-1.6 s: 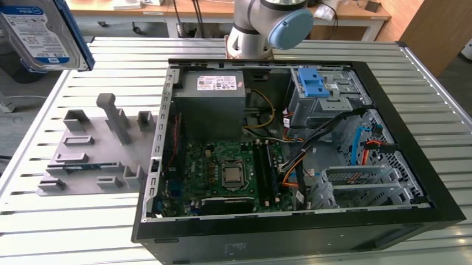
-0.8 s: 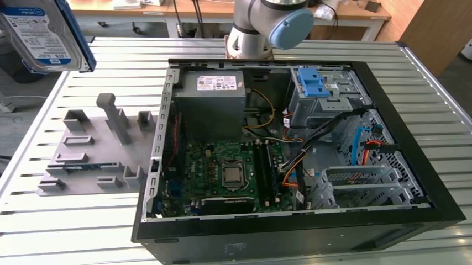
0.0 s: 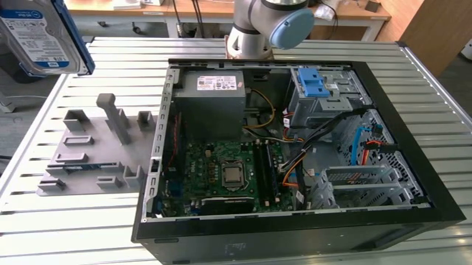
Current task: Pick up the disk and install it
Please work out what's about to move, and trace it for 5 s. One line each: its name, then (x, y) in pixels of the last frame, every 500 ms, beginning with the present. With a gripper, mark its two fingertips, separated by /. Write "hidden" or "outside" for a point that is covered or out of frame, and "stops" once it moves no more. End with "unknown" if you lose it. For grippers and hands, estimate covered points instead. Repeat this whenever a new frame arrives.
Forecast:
hard disk in blue caddy: (40, 30) (38, 27) (36, 23) (35, 23) (35, 24) (35, 25) (36, 26) (40, 26) (45, 26) (50, 26) (54, 26)
gripper: (4, 6)/outside (2, 3)/outside outside outside outside outside outside outside outside outside/(1, 8) outside/(6, 8)

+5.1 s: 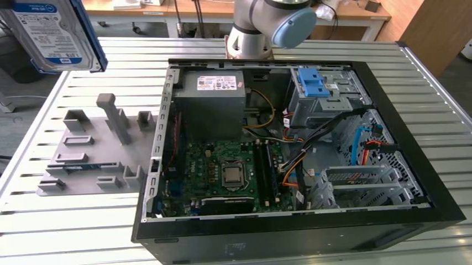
hard disk in blue caddy: (55, 26) (57, 27) (59, 29) (60, 31) (63, 31) (65, 31) (67, 31) (68, 31) (69, 31) (71, 31) (74, 31)
gripper: outside/(7, 9) outside/(11, 9) (21, 2)/(11, 12) (21, 4)/(11, 13) (24, 4)/(15, 13) (27, 4)/(17, 13) (29, 4)/(19, 13) (30, 4)/(20, 13) (31, 4)/(22, 13) (32, 4)/(23, 13) (36, 4)/(27, 13)

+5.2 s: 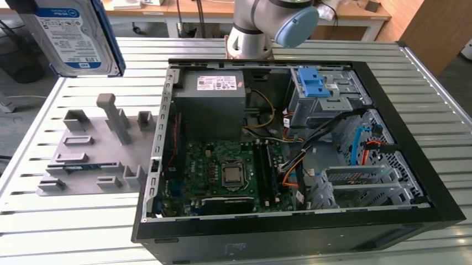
hard disk in blue caddy: (76, 31) (78, 33) (80, 35) (81, 37) (84, 38) (87, 38) (90, 38) (93, 38) (97, 38) (100, 41) (102, 43)
gripper: (38, 4)/(29, 13) (42, 5)/(33, 15) (41, 8)/(32, 18) (41, 11)/(32, 21) (45, 11)/(36, 21) (48, 11)/(39, 21) (52, 11)/(43, 21) (57, 11)/(49, 21) (60, 11)/(52, 22) (64, 12)/(56, 22) (66, 14)/(59, 24)

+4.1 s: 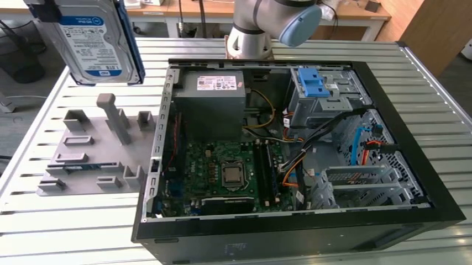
hard disk in blue caddy: (97, 38) (100, 41) (103, 44) (106, 47) (109, 50) (118, 51) (132, 52) (145, 52) (161, 53) (176, 53) (184, 54)
gripper: (60, 11)/(52, 22) (65, 12)/(57, 22) (66, 15)/(58, 25) (63, 20)/(55, 31) (67, 23)/(59, 35) (82, 24)/(75, 36) (100, 26)/(94, 37) (117, 27)/(112, 38) (134, 27)/(130, 39) (151, 28)/(147, 39) (159, 29)/(156, 40)

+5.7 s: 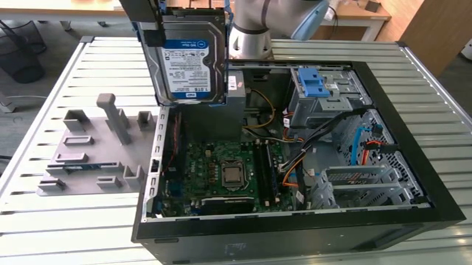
hard disk in blue caddy: (185, 59) (193, 62) (202, 66) (212, 68) (225, 69) (237, 69) (248, 69) (254, 69) (261, 70) (268, 70) (272, 70)
gripper: (159, 34)/(156, 46) (161, 40)/(158, 52) (172, 42)/(170, 55) (186, 43)/(184, 56) (200, 44)/(199, 57) (214, 44)/(214, 57) (224, 44)/(225, 57) (230, 44)/(231, 57) (238, 45)/(240, 57) (244, 45)/(246, 58) (249, 45)/(251, 58)

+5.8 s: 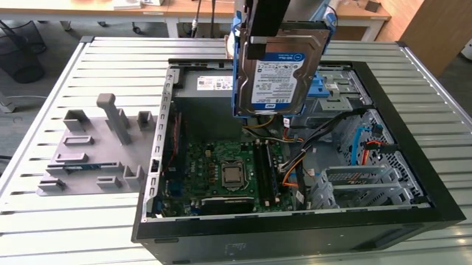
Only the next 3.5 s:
hard disk in blue caddy: (277, 70) (277, 70) (277, 70) (277, 70) (278, 73) (281, 84) (288, 91) (298, 93)
gripper: (251, 45)/(253, 58) (251, 45)/(253, 58) (251, 45)/(253, 58) (251, 46)/(253, 58) (252, 49)/(254, 62) (254, 60)/(256, 74) (259, 65)/(262, 80) (271, 67)/(274, 82)

